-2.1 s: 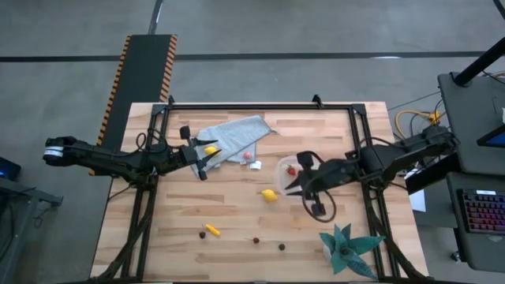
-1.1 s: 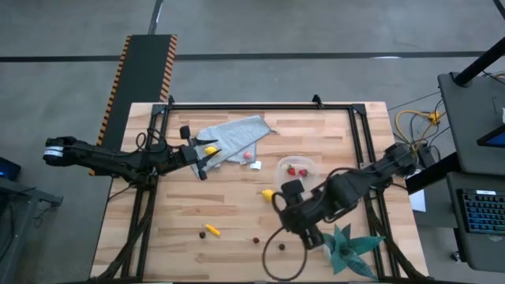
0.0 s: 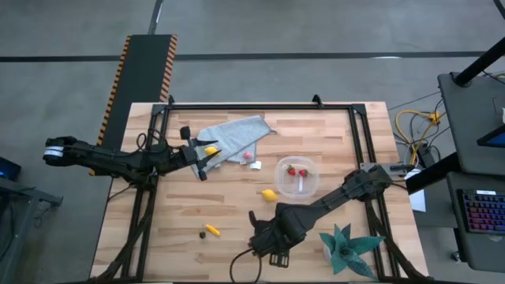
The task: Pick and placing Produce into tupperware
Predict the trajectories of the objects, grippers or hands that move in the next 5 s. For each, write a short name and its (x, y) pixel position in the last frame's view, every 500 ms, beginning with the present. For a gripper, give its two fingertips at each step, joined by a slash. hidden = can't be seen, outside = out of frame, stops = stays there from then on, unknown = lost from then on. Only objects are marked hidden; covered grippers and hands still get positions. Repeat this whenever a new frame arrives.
robot's right gripper: (278, 245)/(280, 231) (279, 253)/(280, 239) (281, 251)/(282, 237) (280, 254)/(281, 241) (283, 254)/(284, 242) (284, 254)/(285, 241) (284, 254)/(284, 241) (283, 254)/(284, 241) (283, 253)/(284, 241) (283, 251)/(283, 243) (283, 250)/(283, 246)

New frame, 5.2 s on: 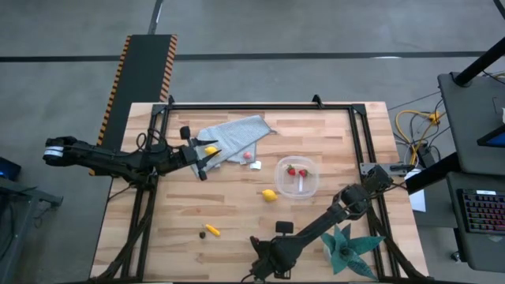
robot's right gripper: (284, 250)/(284, 246) (284, 250)/(284, 247) (282, 245)/(282, 241) (282, 231)/(282, 227) (284, 212)/(284, 211) (283, 193)/(283, 193) (283, 192)/(283, 192) (277, 192)/(277, 191) (273, 194)/(273, 180) (266, 192)/(267, 173) (266, 199)/(266, 180)

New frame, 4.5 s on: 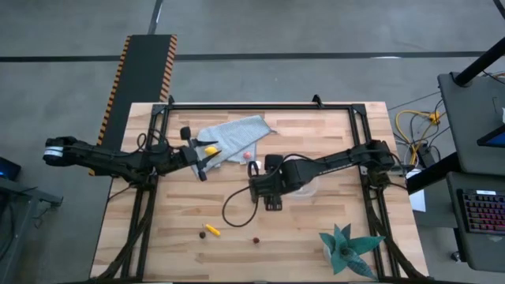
robot's right gripper: (266, 192)/(267, 173) (266, 199)/(266, 180) (266, 203)/(266, 185) (267, 204)/(267, 186) (266, 204)/(267, 187) (268, 205)/(268, 189) (267, 205)/(267, 189) (267, 203)/(268, 191) (269, 203)/(269, 193) stops

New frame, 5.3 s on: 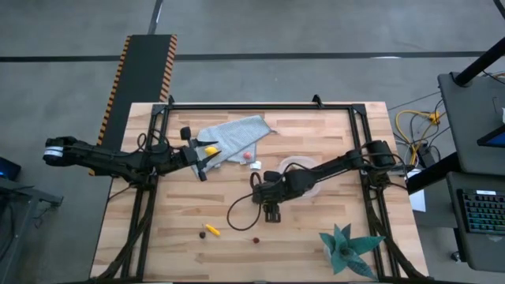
robot's right gripper: (263, 206)/(263, 196) (269, 187)/(269, 176) (283, 173)/(286, 163) (294, 174)/(297, 165) (297, 183)/(299, 174) (296, 185)/(299, 176) (296, 185)/(299, 176) (295, 185)/(298, 175) (294, 184)/(298, 173) (293, 183)/(296, 172) (280, 184)/(282, 172)

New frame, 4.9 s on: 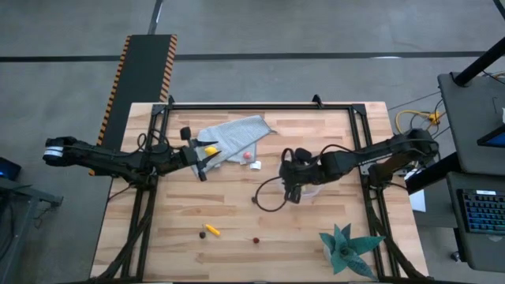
robot's right gripper: (283, 182)/(286, 171) (276, 187)/(278, 175) (269, 190)/(271, 176) (257, 203)/(259, 186) (253, 208)/(255, 191) (253, 208)/(255, 192) (253, 209)/(255, 193) (253, 209)/(255, 193) (253, 206)/(255, 196) stops

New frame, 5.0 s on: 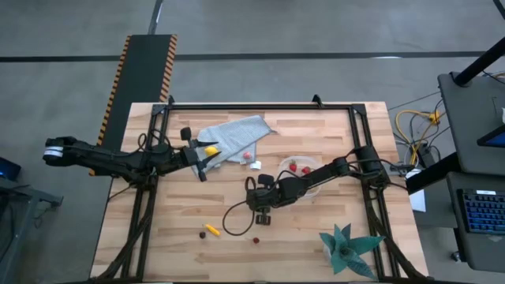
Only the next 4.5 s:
robot's right gripper: (256, 204)/(256, 199) (256, 202)/(256, 197) (260, 190)/(260, 186) (279, 175)/(281, 170) (295, 173)/(296, 169) (301, 173)/(302, 169) (300, 176)/(301, 172) stops

